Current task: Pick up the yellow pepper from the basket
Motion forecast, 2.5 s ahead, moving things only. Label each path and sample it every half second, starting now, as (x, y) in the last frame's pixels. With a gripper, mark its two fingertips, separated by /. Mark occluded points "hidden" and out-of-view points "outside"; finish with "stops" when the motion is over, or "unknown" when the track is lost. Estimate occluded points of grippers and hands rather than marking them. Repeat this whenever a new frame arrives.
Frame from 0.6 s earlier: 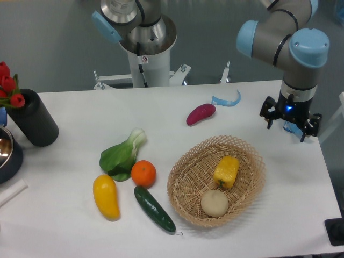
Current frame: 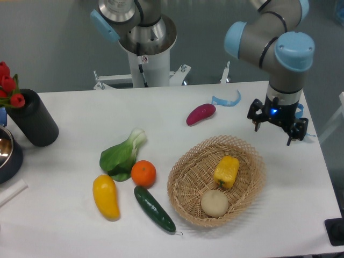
yellow bell pepper: (226, 172) (226, 172) (226, 172) (227, 172) (230, 169) (256, 157)
gripper: (288, 142)/(259, 129) (260, 159)/(232, 146) (244, 173)/(216, 162) (241, 175)/(214, 163) (235, 174)/(222, 169) (260, 159)/(249, 156)

